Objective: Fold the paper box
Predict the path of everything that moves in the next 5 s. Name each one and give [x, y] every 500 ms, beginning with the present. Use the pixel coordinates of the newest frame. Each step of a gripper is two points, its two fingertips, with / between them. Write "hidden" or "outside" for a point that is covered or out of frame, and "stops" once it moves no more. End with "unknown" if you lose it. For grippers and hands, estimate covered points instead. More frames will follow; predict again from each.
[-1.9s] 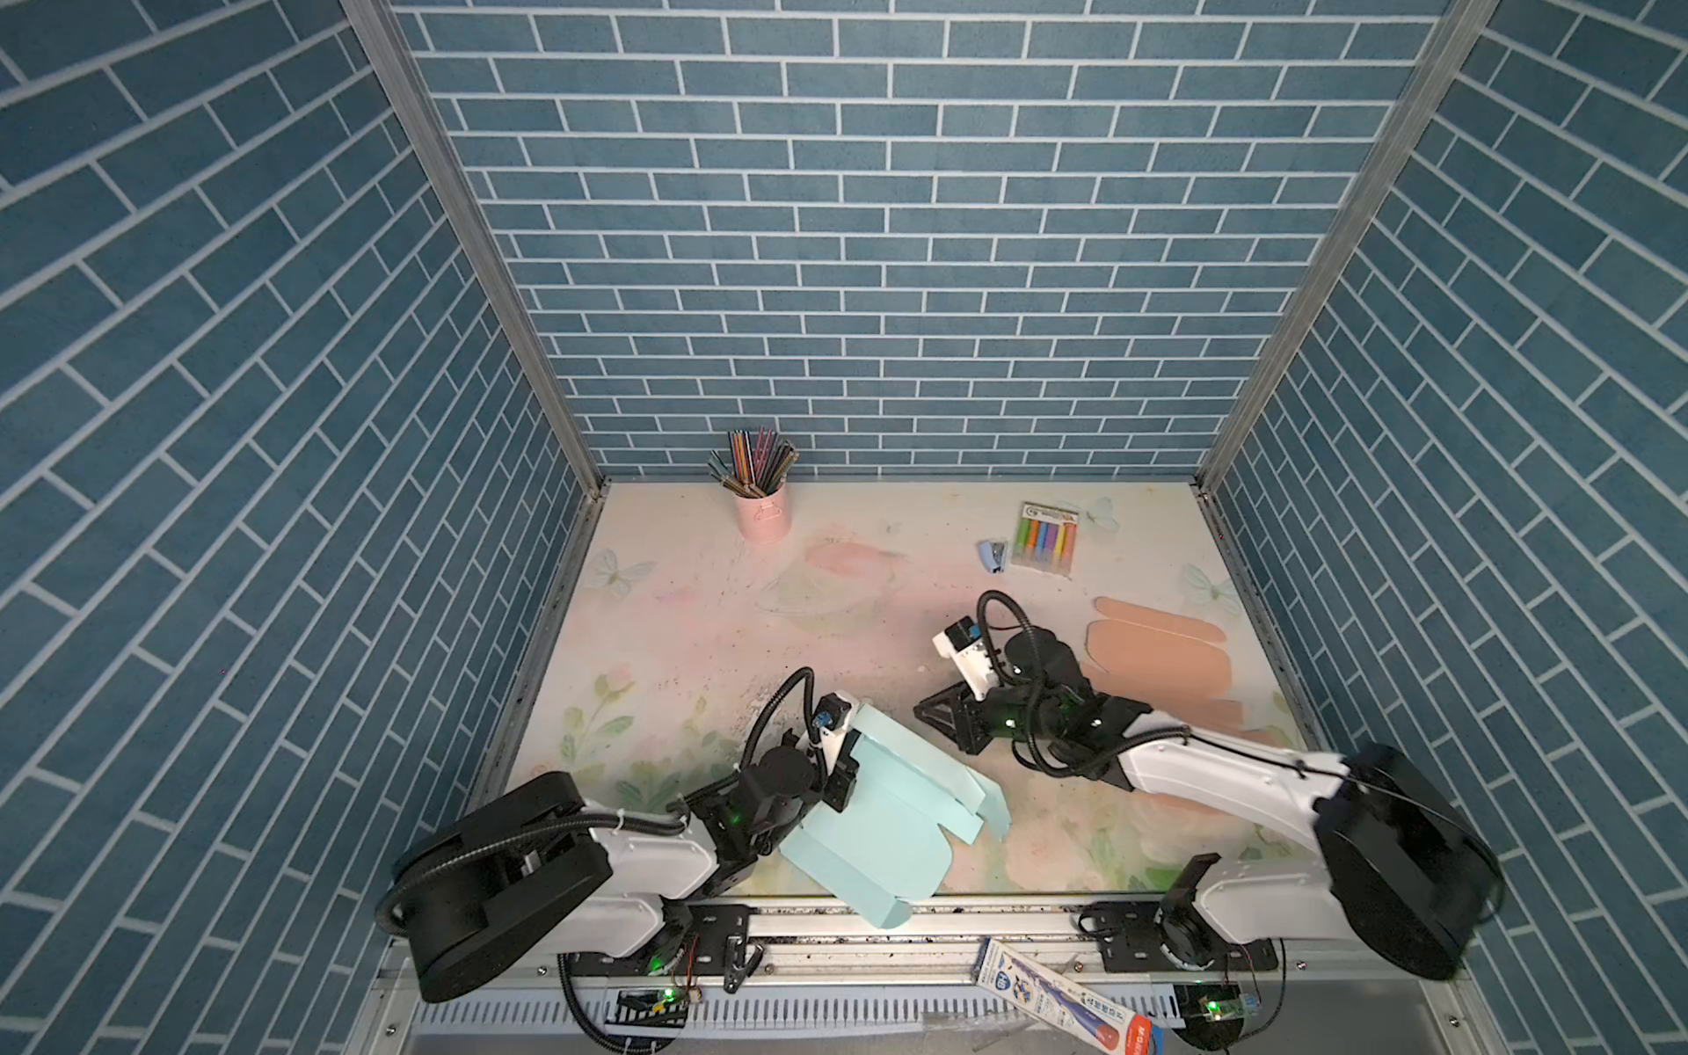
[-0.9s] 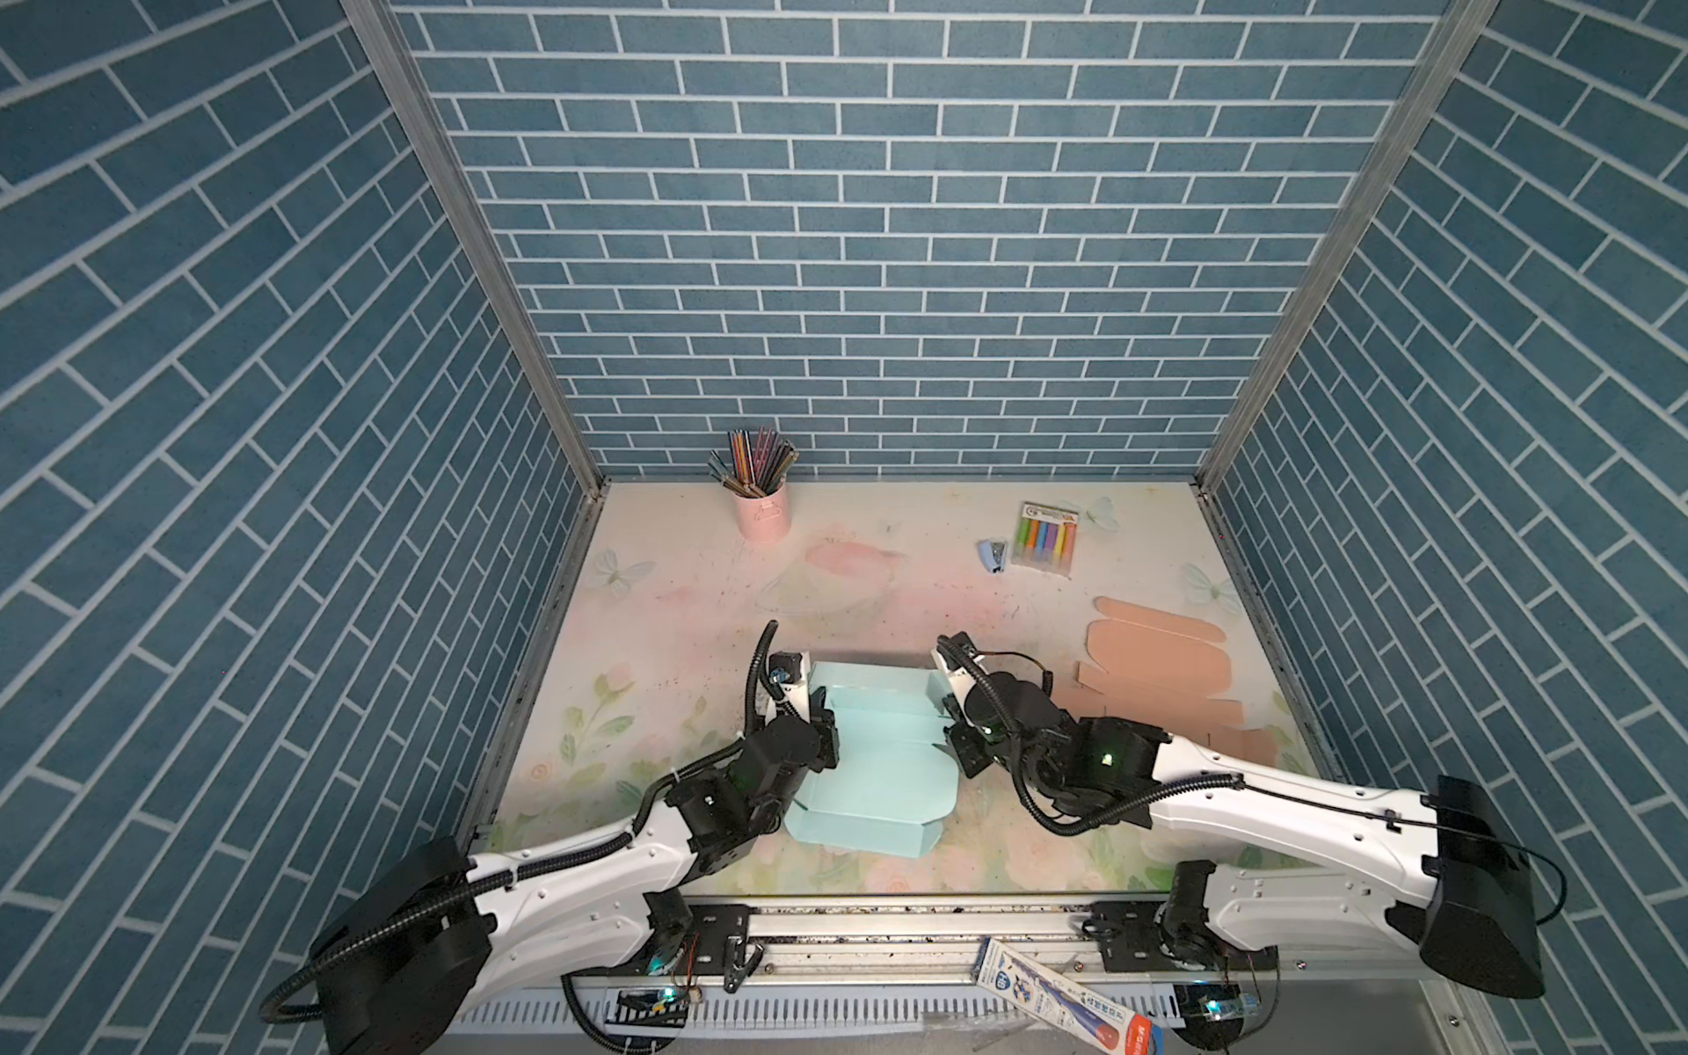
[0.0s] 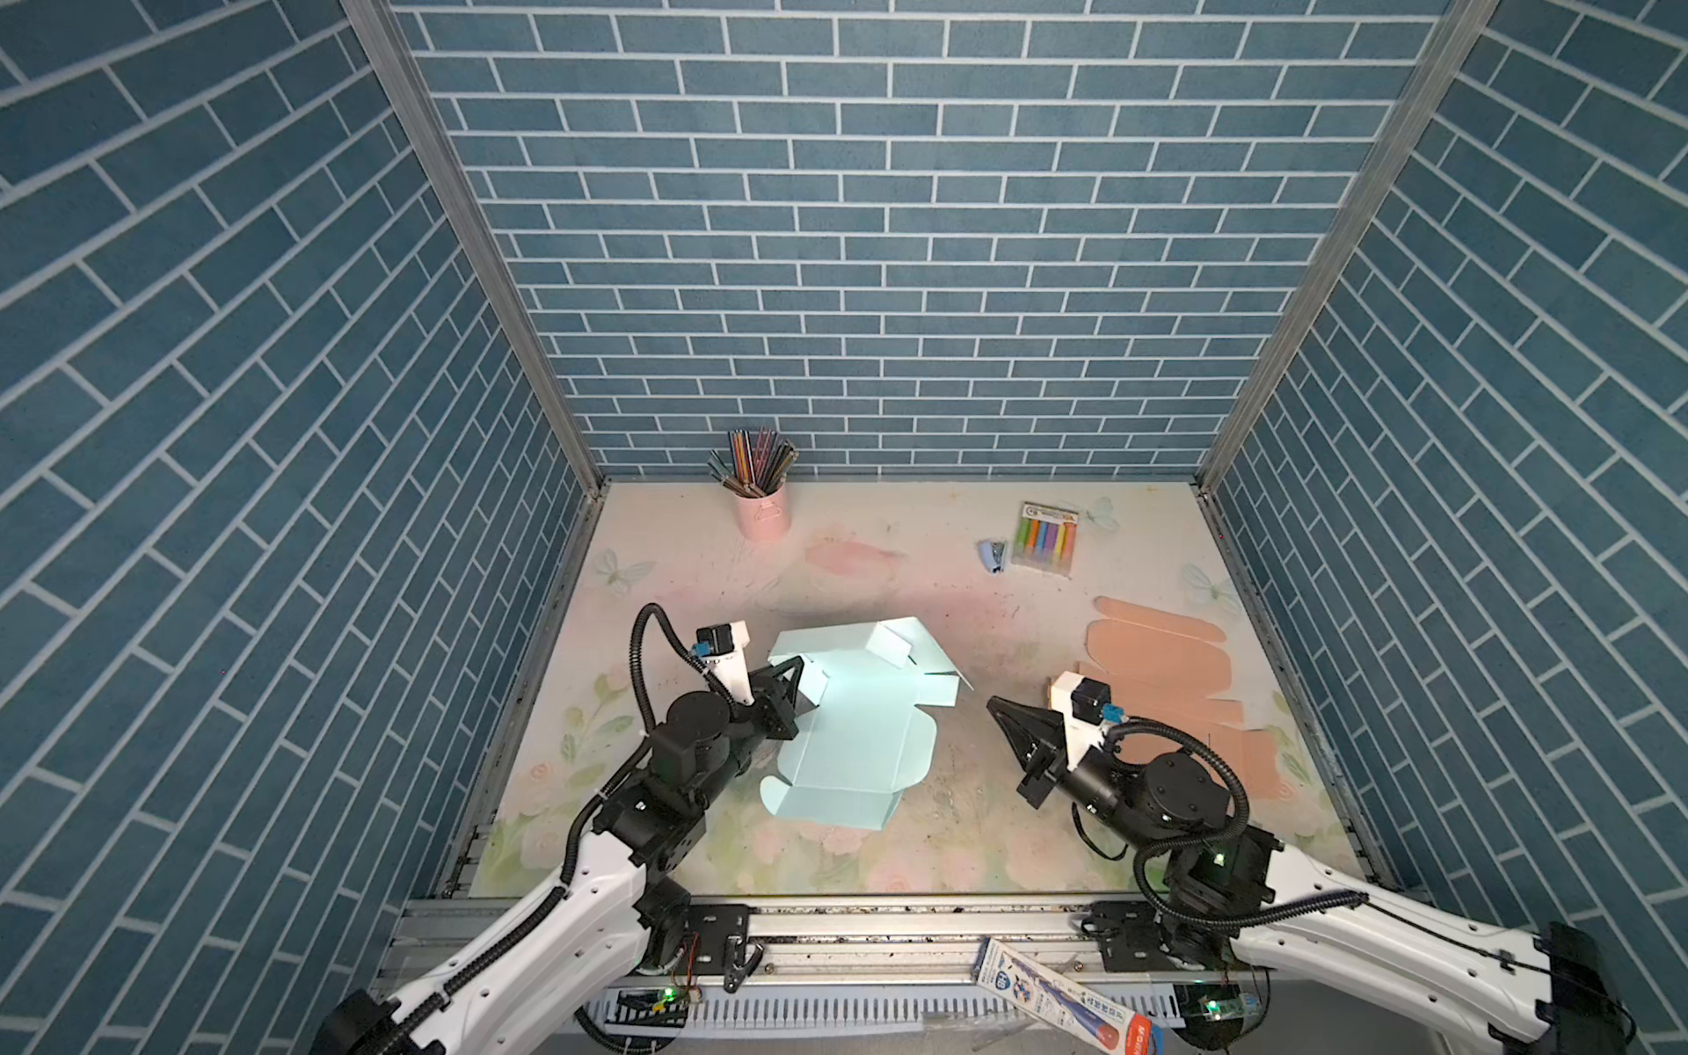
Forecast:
light blue paper box: [857, 717] [859, 713] [859, 710] [840, 718] [838, 738] [840, 746] [841, 749] [842, 749] [846, 753] stops
robot's left gripper: [797, 660]/[801, 660] [810, 663]/[813, 663] [807, 665]/[810, 665] [768, 658]/[771, 657] [796, 677]/[799, 677] [810, 685]/[813, 686] [801, 685]/[805, 685] [805, 686]/[808, 686] [823, 686]/[825, 687] stops
robot's right gripper: [988, 703]/[989, 703] [940, 692]/[940, 691] [918, 687]/[919, 686] [957, 700]/[967, 686] [947, 698]/[966, 666] [921, 720]/[933, 688] [892, 707]/[909, 679] [906, 721]/[924, 687] [964, 732]/[971, 692] [957, 721]/[964, 695] [933, 739]/[935, 714]

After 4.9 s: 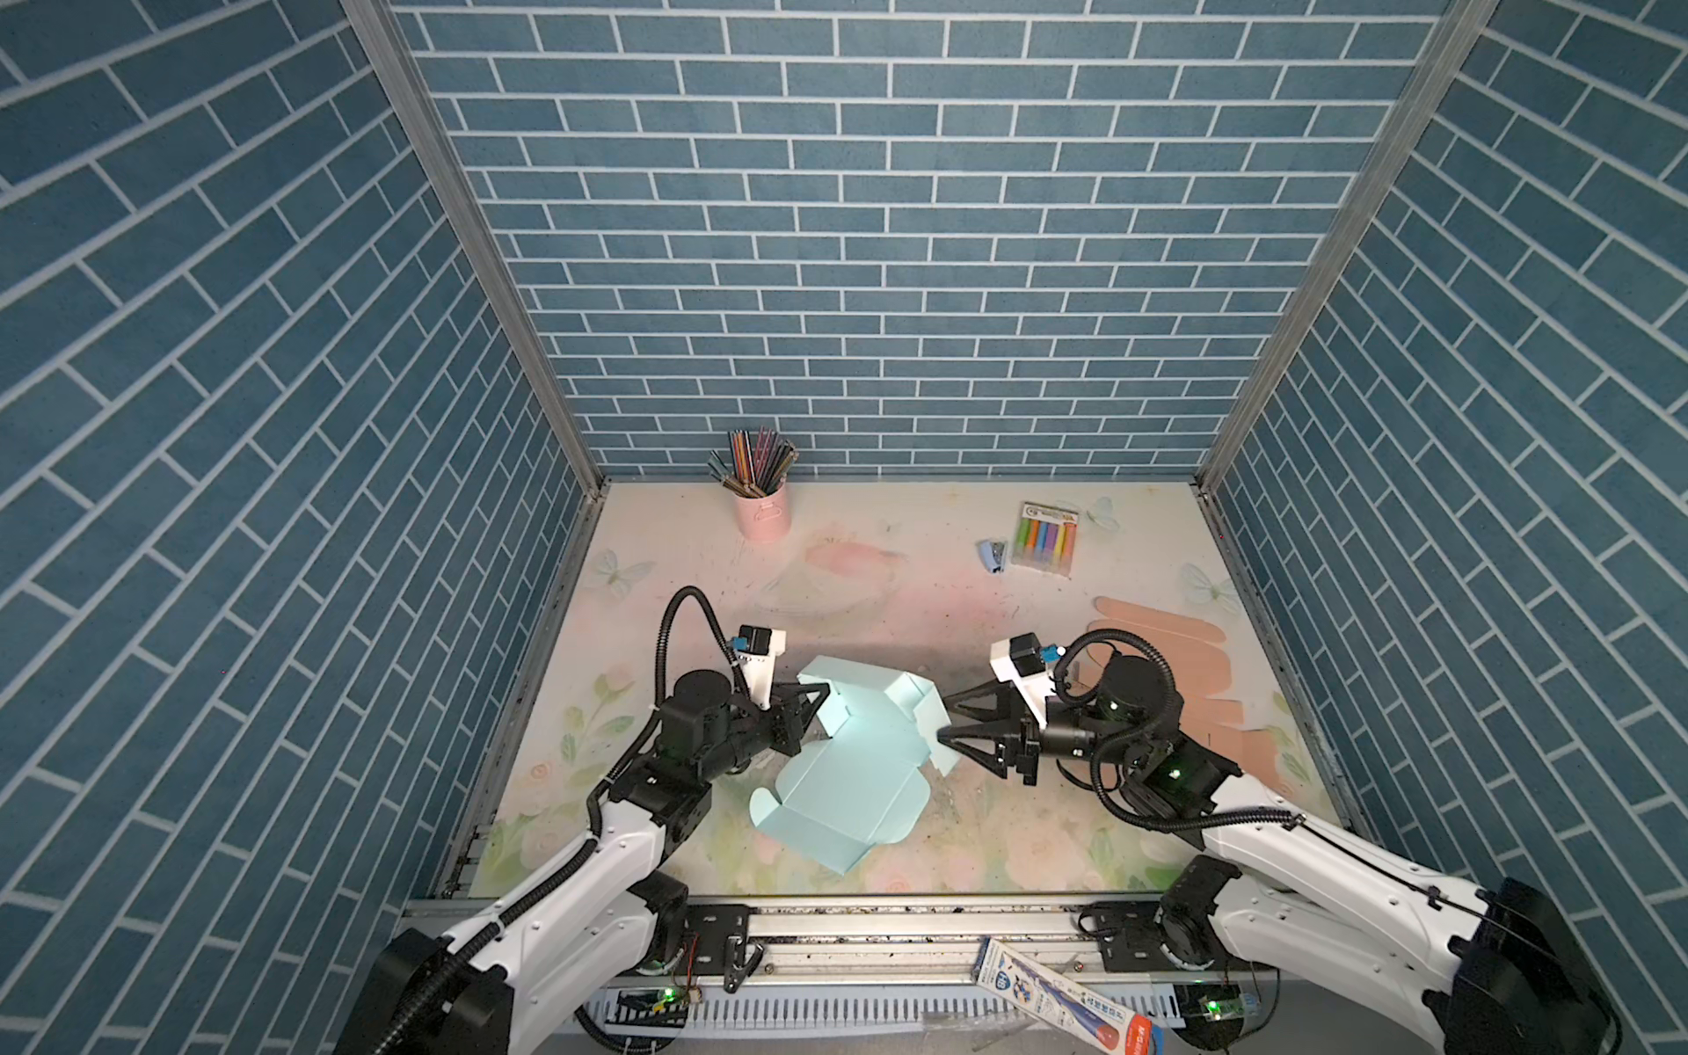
light blue paper box: [854, 760] [847, 754] [841, 749] [834, 744] [847, 744] [857, 743] [862, 741] [857, 743] [854, 745] [863, 768] [876, 802]
robot's left gripper: [826, 687]/[828, 688] [821, 686]/[824, 686] [801, 684]/[804, 685] [784, 694]/[788, 694] [797, 695]/[800, 695] [809, 694]/[813, 694] [813, 691]/[817, 691] [810, 692]/[814, 692] [808, 690]/[812, 689] [823, 688]/[827, 688] [858, 721]/[862, 723]
robot's right gripper: [939, 734]/[943, 705] [921, 735]/[924, 717] [869, 709]/[883, 688] [864, 690]/[884, 675] [896, 668]/[903, 664] [914, 658]/[918, 656] [919, 654]/[922, 653] [915, 658]/[924, 655] [907, 682]/[943, 666] [932, 653]/[989, 613] [886, 704]/[921, 678]

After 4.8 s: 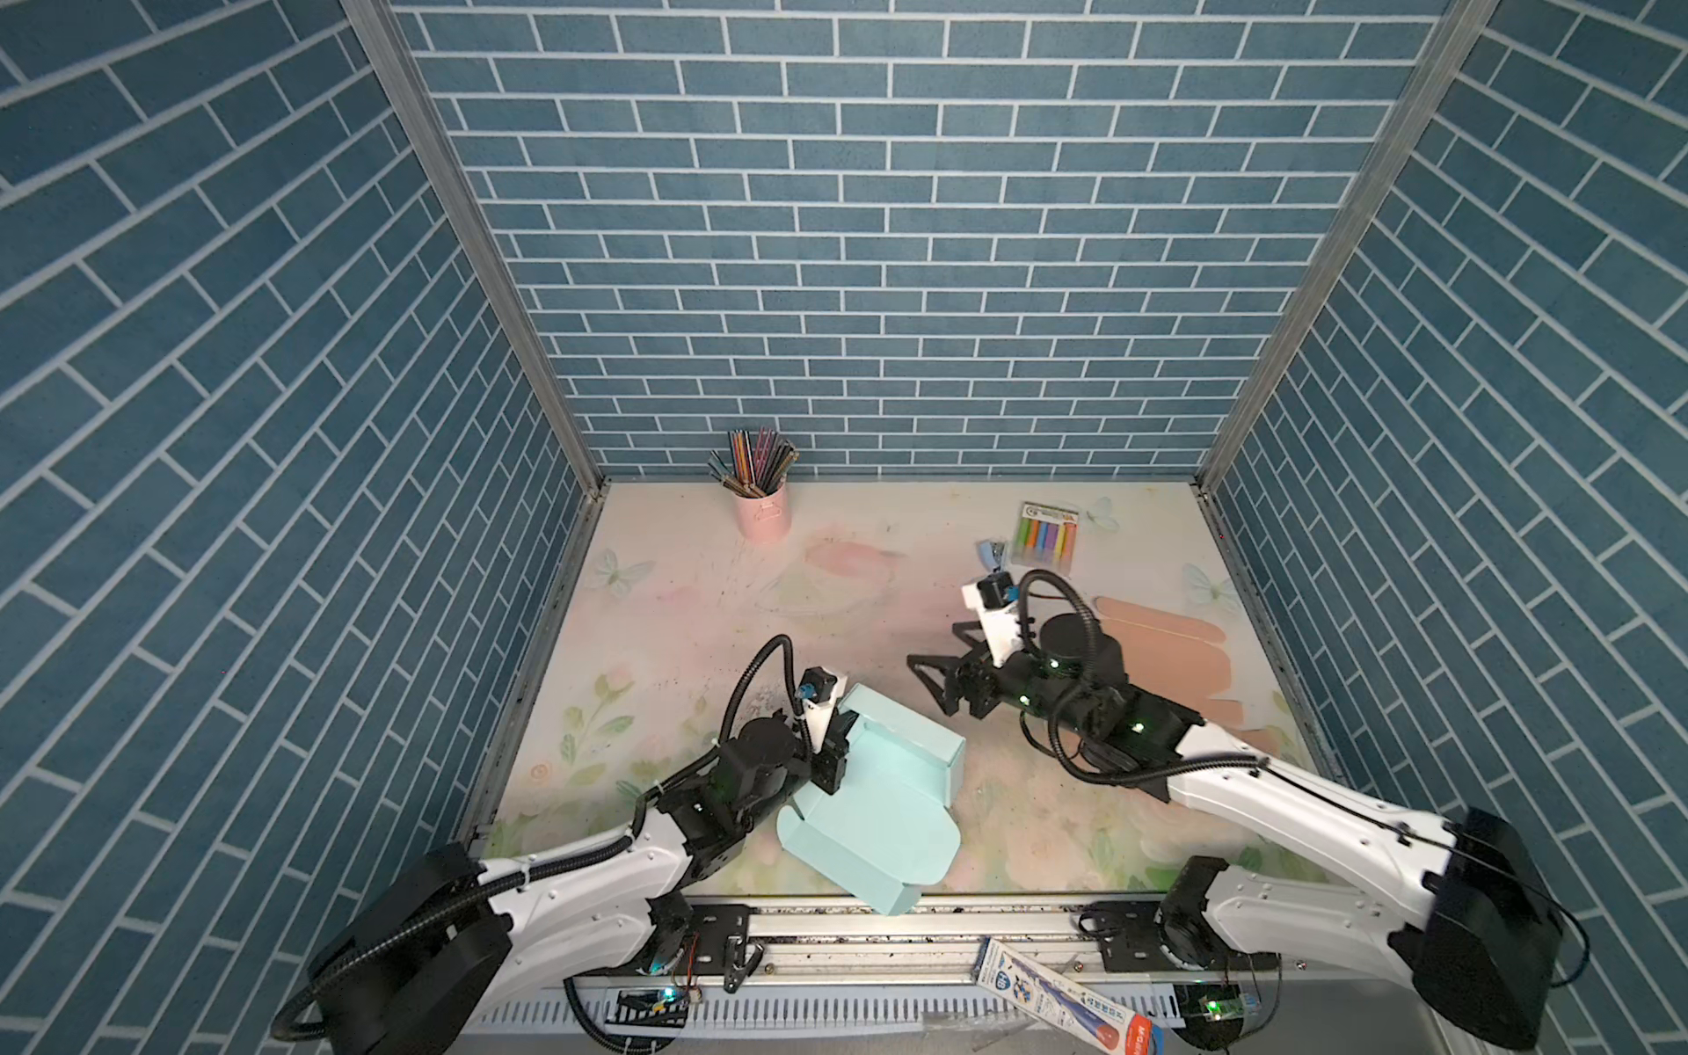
light blue paper box: [876, 799] [876, 806] [875, 809] [874, 808] [875, 810] [874, 810] [873, 810] [879, 801] [902, 776] [918, 760] [921, 755]
robot's left gripper: [854, 710]/[857, 712] [864, 723]/[868, 726] [869, 723]/[872, 726] [869, 721]/[872, 724] [871, 722]/[876, 727] [865, 720]/[876, 729] [854, 728]/[874, 743] [832, 737]/[857, 752] [805, 726]/[835, 733] [788, 731]/[842, 734] [821, 752]/[865, 751]
robot's right gripper: [910, 658]/[952, 629] [879, 730]/[903, 712] [878, 729]/[891, 719] [878, 726]/[888, 719] [885, 730]/[898, 724] [893, 738]/[915, 726] [876, 745]/[914, 716] [895, 751]/[933, 724] [930, 730]/[958, 717] [958, 719]/[980, 715] [958, 718]/[980, 714]

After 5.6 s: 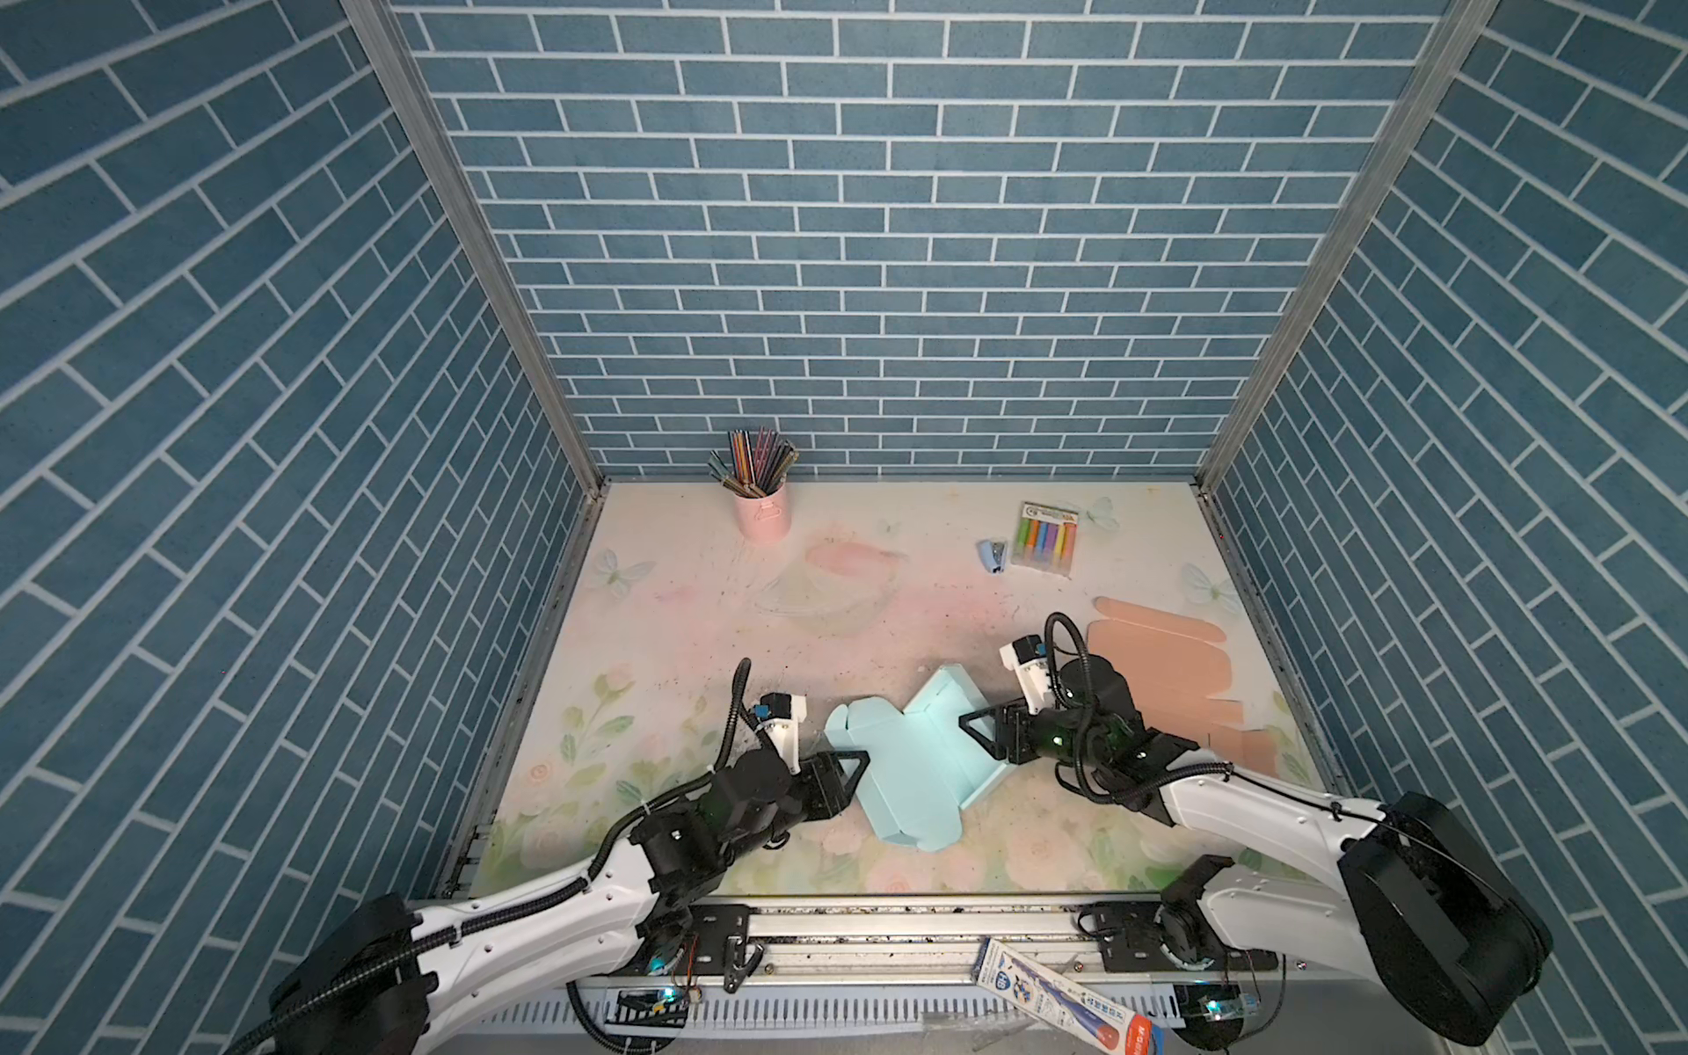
light blue paper box: [918, 757] [918, 757] [915, 746] [891, 699] [913, 738] [914, 754] [907, 759] [906, 762] [902, 759] [903, 753] [905, 735]
robot's left gripper: [847, 761]/[868, 757] [851, 756]/[860, 753] [850, 736]/[852, 735] [861, 674]/[863, 674] [878, 682]/[879, 684] [896, 703]/[897, 704] [899, 709]/[900, 711] [894, 705]/[895, 706] [892, 702]/[893, 704] [892, 701]/[893, 703] [834, 662]/[867, 688]
robot's right gripper: [961, 720]/[982, 715] [960, 725]/[982, 718] [979, 741]/[1002, 721] [995, 736]/[1020, 699] [958, 694]/[985, 635] [942, 693]/[950, 640] [942, 696]/[944, 664] [943, 694]/[944, 675] [942, 694]/[943, 682] [941, 690]/[941, 684] [949, 674]/[949, 673]

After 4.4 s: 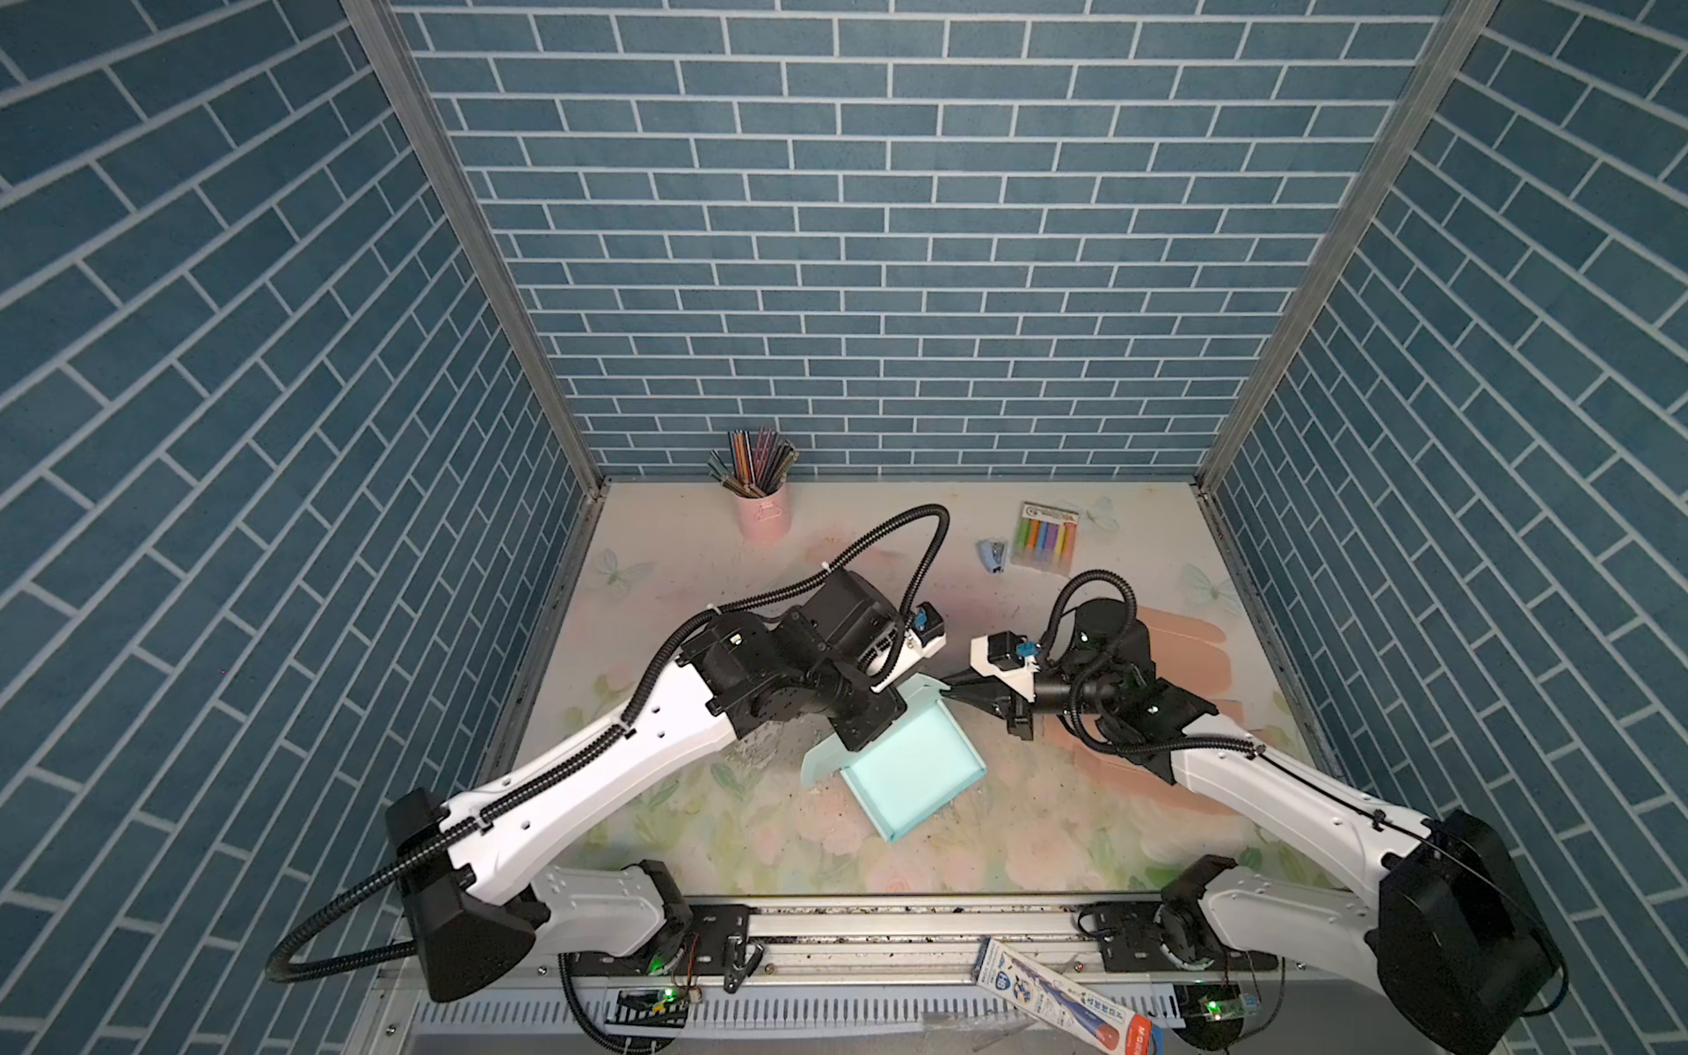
light blue paper box: [902, 757] [905, 739] [908, 721] [910, 705] [912, 697] stops
robot's left gripper: [893, 702]/[894, 704] [858, 671]/[883, 696] [832, 679]/[868, 700] [828, 678]/[866, 697] [824, 671]/[863, 691] [837, 679]/[859, 692] [817, 665]/[847, 680] [826, 668]/[852, 684] [834, 668]/[850, 679] [837, 671]/[847, 678] [848, 677]/[849, 678]
robot's right gripper: [941, 692]/[941, 684] [944, 680]/[944, 678] [957, 666]/[957, 665] [965, 659]/[965, 658] [967, 654]/[967, 653] stops

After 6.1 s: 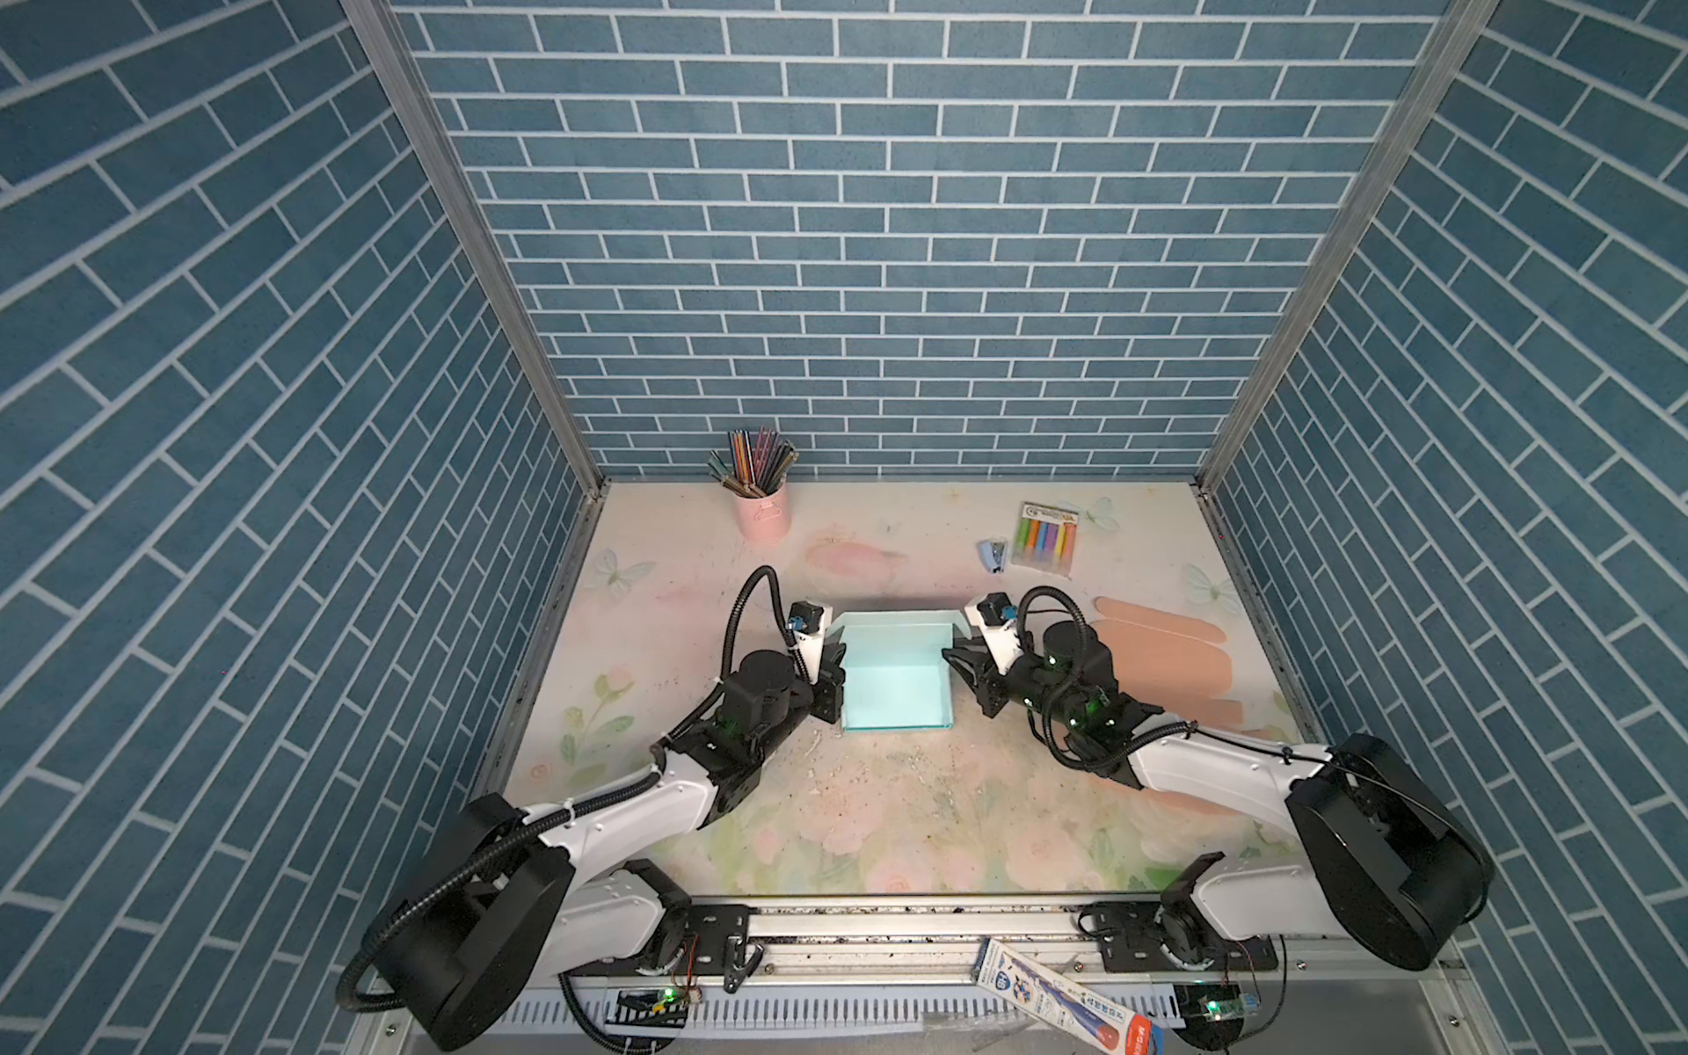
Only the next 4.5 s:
light blue paper box: [897, 670] [898, 677] [899, 686] [901, 696] [908, 701] [916, 707] stops
robot's left gripper: [844, 647]/[845, 647] [852, 650]/[853, 650] [847, 658]/[848, 658] [851, 670]/[852, 671] [860, 680]/[861, 680] [862, 691]/[864, 691] [866, 698]/[867, 698] [867, 707]/[869, 708] [862, 715]/[886, 727] [853, 731]/[906, 758]
robot's right gripper: [942, 652]/[950, 644] [947, 653]/[955, 646] [940, 685]/[947, 677] [944, 693]/[952, 684] [951, 701]/[958, 693] [962, 706]/[969, 698] [979, 709]/[986, 703] [1028, 680]/[1043, 677] [965, 663]/[980, 655] [942, 686]/[956, 678]

